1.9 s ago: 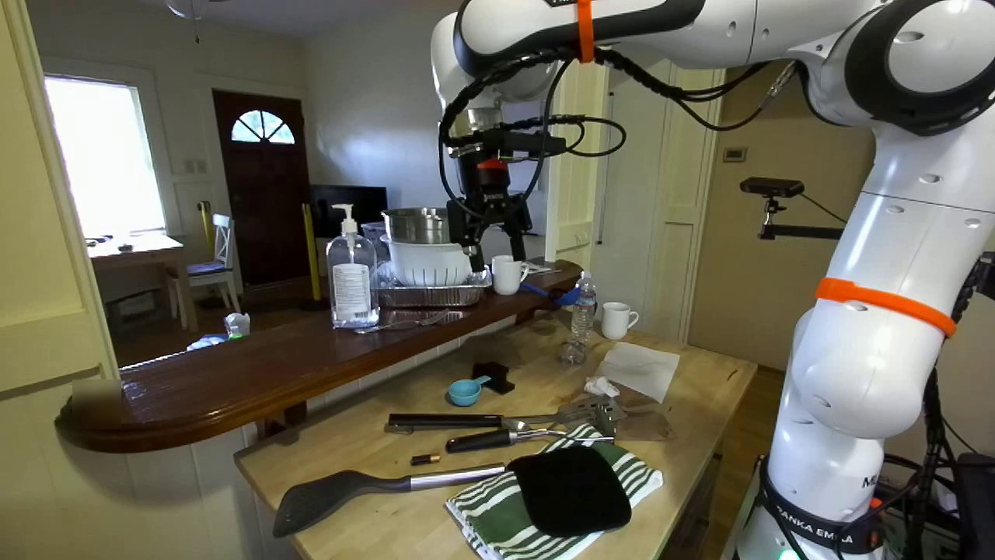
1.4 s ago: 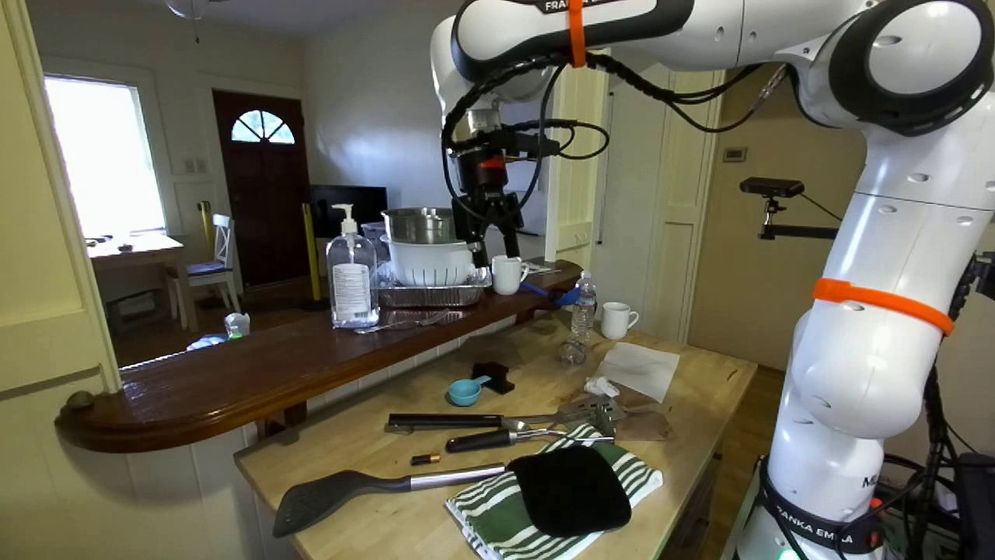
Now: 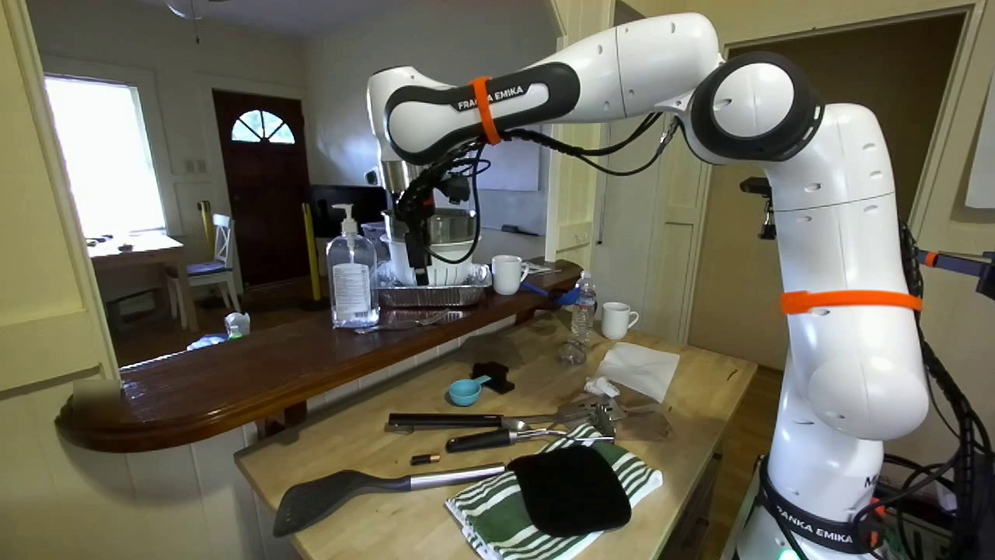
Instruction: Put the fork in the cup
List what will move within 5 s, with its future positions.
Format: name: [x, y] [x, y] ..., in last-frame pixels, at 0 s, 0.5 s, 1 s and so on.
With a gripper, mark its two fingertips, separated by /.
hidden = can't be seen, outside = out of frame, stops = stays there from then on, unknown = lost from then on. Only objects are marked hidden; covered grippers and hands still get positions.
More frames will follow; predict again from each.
gripper: [428, 266]/[426, 284] [404, 281]/[410, 300] [405, 298]/[413, 315] [406, 297]/[413, 316] [403, 286]/[403, 309] [408, 280]/[394, 303] [421, 297]/[402, 319] [421, 301]/[401, 322] [412, 308]/[391, 328] [401, 316]/[382, 333] [393, 324]/[379, 336]

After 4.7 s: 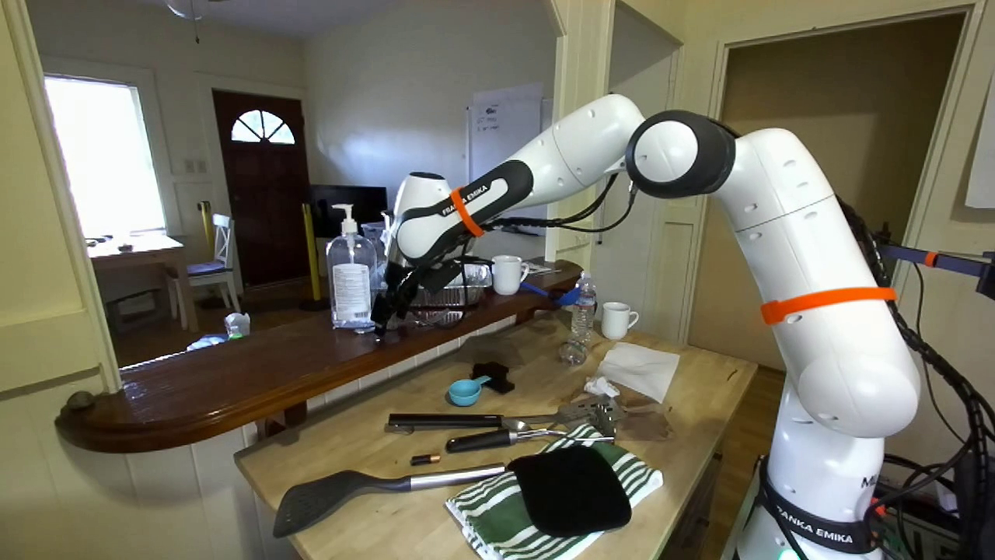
metal fork: [395, 327] [395, 327] [396, 328] [400, 328] [399, 330] [396, 332] [395, 328] [414, 310] [481, 295] [520, 278] [523, 271]
gripper: [400, 318]/[380, 335] [393, 325]/[380, 336] [402, 325]/[391, 334] [407, 324]/[399, 331] [410, 326]/[398, 336] [404, 332]/[402, 335] [400, 328]/[399, 329] [421, 316]/[419, 317] [489, 299]/[487, 300] [523, 277]/[520, 277] [527, 270]/[524, 270]

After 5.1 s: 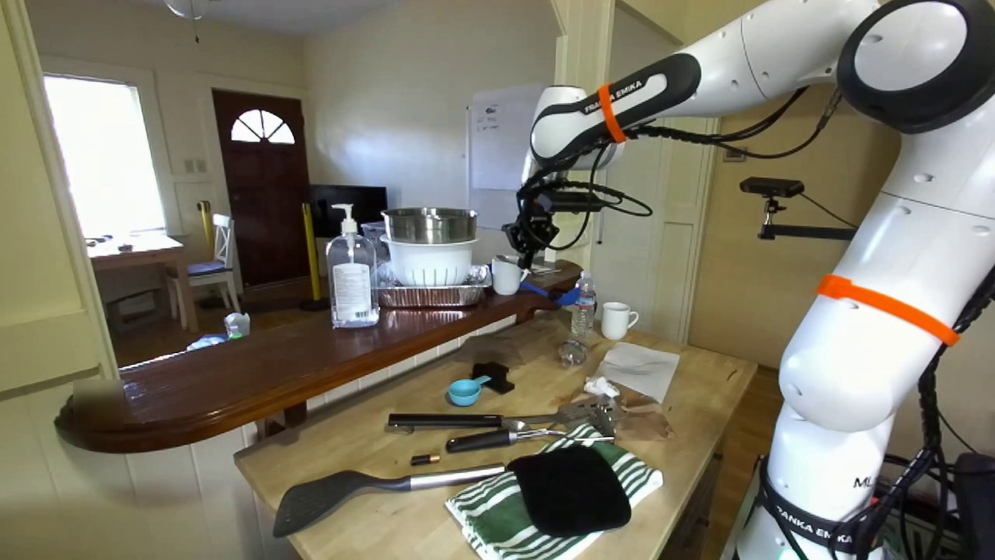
metal fork: [524, 269] [535, 253] [542, 237] [529, 231] [525, 231] [521, 233] [517, 237] [511, 244] [507, 252] stops
gripper: [527, 268]/[523, 268] [539, 253]/[535, 253] [544, 234]/[541, 234] [531, 220]/[527, 220] [527, 221]/[524, 221] [525, 220]/[522, 220] [522, 219]/[519, 219] [515, 225]/[511, 225] [511, 230]/[508, 230] [510, 236]/[506, 236] [508, 243]/[505, 243]

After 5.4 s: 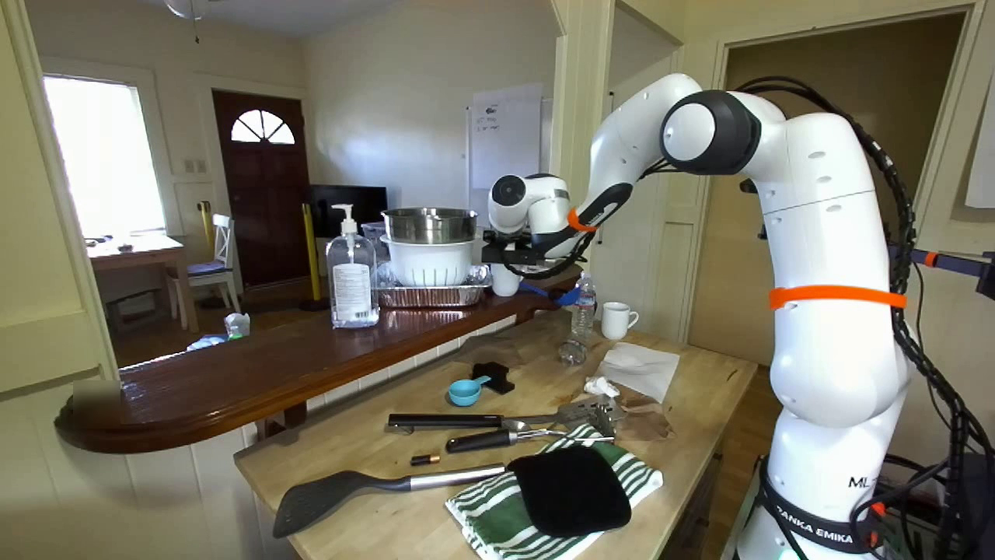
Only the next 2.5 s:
gripper: [508, 247]/[505, 247] [508, 250]/[505, 250] [512, 250]/[499, 249] [519, 242]/[490, 240] [533, 230]/[500, 230] [548, 213]/[512, 216]

